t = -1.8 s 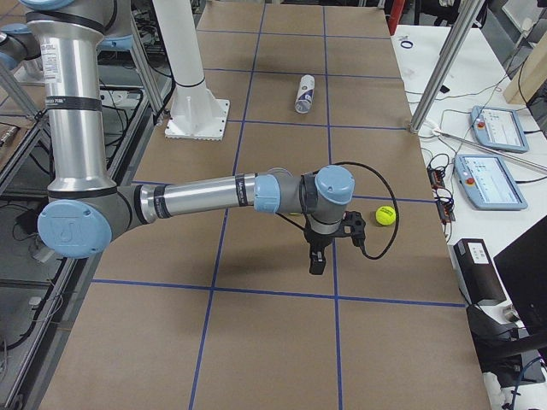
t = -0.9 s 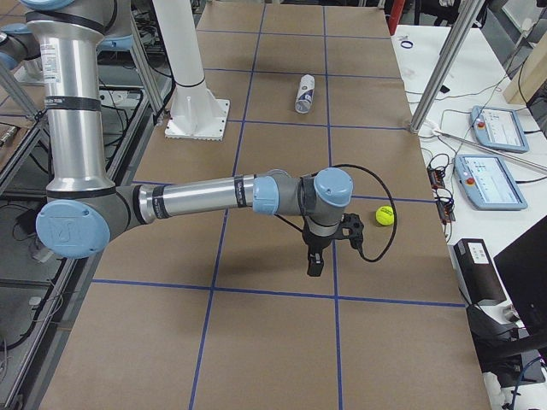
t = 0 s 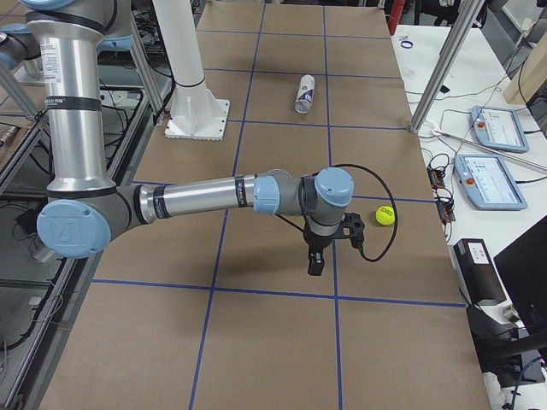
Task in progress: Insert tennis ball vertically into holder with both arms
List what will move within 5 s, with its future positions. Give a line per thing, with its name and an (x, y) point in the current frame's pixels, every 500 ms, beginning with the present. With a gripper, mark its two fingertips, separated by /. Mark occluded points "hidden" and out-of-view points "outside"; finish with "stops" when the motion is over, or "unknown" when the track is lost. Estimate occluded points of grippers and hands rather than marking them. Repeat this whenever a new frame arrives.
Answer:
robot's left gripper: outside (309, 4)/(306, 8) (318, 16)/(311, 20) (321, 34)/(309, 37) (316, 59)/(301, 63) (316, 75)/(298, 76) (318, 92)/(299, 92) (312, 101)/(294, 100) (311, 105)/(293, 104) stops

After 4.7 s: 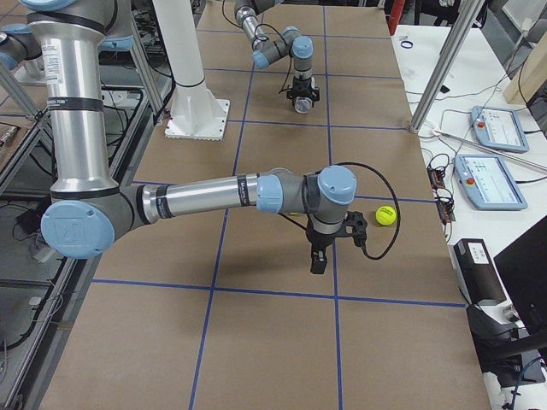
clear tennis ball can: (305, 93) (306, 93) (307, 94) (307, 94) (307, 94) (309, 94) (311, 95) (317, 93) (317, 95) (316, 98) (314, 99)
robot's left gripper: (311, 107)/(293, 106) (311, 109)/(294, 108) (313, 112)/(295, 111) (313, 112)/(295, 111) (312, 113)/(295, 112) (311, 113)/(296, 112) (317, 113)/(302, 114) (328, 102)/(311, 106) (334, 87)/(317, 93) (329, 84)/(313, 89) (326, 87)/(309, 91)
robot's right gripper: (312, 242)/(314, 270) (312, 242)/(314, 270) (313, 242)/(315, 270) (312, 242)/(315, 270) (312, 243)/(314, 271) (312, 243)/(314, 271) (313, 243)/(315, 271) (313, 242)/(315, 270) (313, 236)/(318, 263) (310, 214)/(313, 238) (300, 192)/(301, 214)

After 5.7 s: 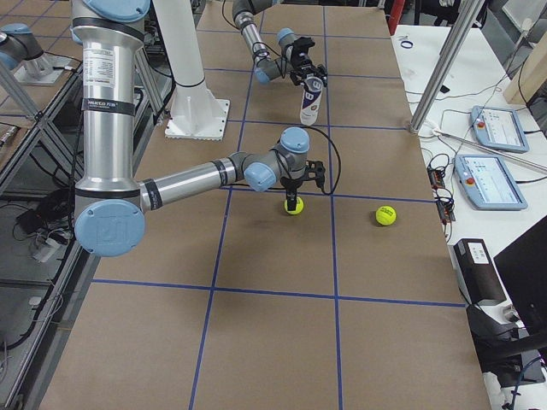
clear tennis ball can: (311, 101) (311, 101) (311, 101) (311, 101) (309, 101) (307, 101) (303, 103) (302, 103) stops
yellow tennis ball: (294, 205) (294, 205) (294, 205) (295, 202) (301, 182) (308, 162) (313, 136) (312, 121) (312, 107) (310, 93) (309, 83)
robot's left gripper: (325, 87)/(308, 91) (325, 87)/(308, 92) (325, 88)/(308, 92) (325, 88)/(308, 92) (324, 87)/(307, 91) (321, 86)/(305, 90) (317, 86)/(300, 90) (314, 87)/(297, 90) stops
robot's right gripper: (289, 188)/(290, 209) (288, 191)/(289, 211) (291, 194)/(292, 213) (295, 198)/(295, 215) (296, 191)/(297, 205) (307, 164)/(307, 177) (313, 132)/(313, 145) (315, 115)/(314, 129) (313, 102)/(311, 115) (312, 87)/(309, 100) (310, 77)/(307, 91)

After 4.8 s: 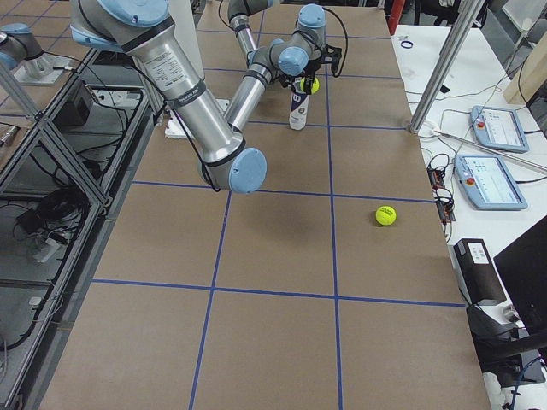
yellow tennis ball: (309, 85) (308, 81) (306, 77) (304, 77) (303, 78) (301, 87) (300, 106) (299, 120) stops
robot's right gripper: (311, 80)/(308, 93) (309, 75)/(306, 88) (308, 73)/(305, 86) (306, 74)/(303, 86) (304, 75)/(301, 88) (303, 76)/(300, 88) (304, 73)/(300, 90) (313, 84)/(309, 101) (354, 137)/(352, 155) (387, 185)/(386, 202) (392, 198)/(390, 216)

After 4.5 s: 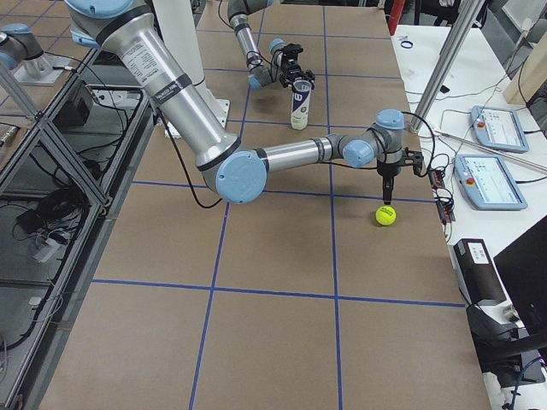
yellow tennis ball: (385, 215) (385, 215) (385, 215) (388, 210) (375, 170) (351, 107) (316, 81) (303, 76) (298, 75) (302, 76) (302, 87)
robot's right gripper: (388, 186)/(387, 204) (392, 199)/(390, 216) (388, 205)/(387, 222) (389, 210)/(387, 222) (395, 173)/(393, 185) (359, 103)/(353, 115) (314, 73)/(308, 85) (301, 72)/(295, 83) (301, 71)/(295, 82) (306, 72)/(300, 84) (307, 70)/(300, 85)

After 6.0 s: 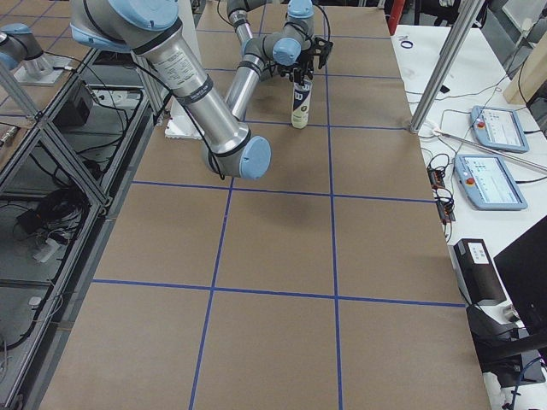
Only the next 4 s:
robot's left gripper: (309, 72)/(291, 74) (320, 49)/(306, 53) (346, 40)/(338, 48) (366, 34)/(361, 45) (359, 23)/(357, 31) (345, 9)/(344, 16) (332, 2)/(335, 8) outside/(320, 3) outside/(312, 6)
robot's right gripper: (311, 70)/(303, 87) (321, 92)/(314, 109) (335, 126)/(331, 144) (348, 162)/(347, 180) (356, 196)/(358, 217) (354, 223)/(357, 249) (347, 243)/(352, 271) (344, 244)/(350, 272) (342, 246)/(348, 274)

